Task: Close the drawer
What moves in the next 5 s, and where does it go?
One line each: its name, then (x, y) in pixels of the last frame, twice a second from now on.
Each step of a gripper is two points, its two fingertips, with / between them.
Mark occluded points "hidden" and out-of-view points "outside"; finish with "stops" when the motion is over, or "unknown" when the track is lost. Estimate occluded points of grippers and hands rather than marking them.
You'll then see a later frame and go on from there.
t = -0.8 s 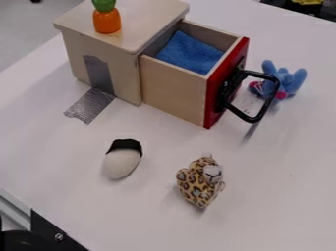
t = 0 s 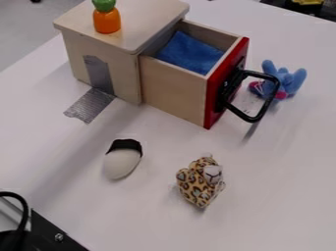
wooden drawer with red front: (193, 71) (193, 71) (193, 71) (193, 71) (193, 71) (193, 71) (193, 71) (176, 68) (170, 66) (153, 59) (135, 53)
black robot gripper: outside outside (296, 127)/(327, 156) (294, 106)/(327, 134) (268, 75)/(305, 102) (235, 90)/(271, 112) (232, 93)/(264, 114) (225, 111)/(242, 122) (225, 116)/(235, 122) (207, 100)/(225, 109) (188, 83)/(215, 96)

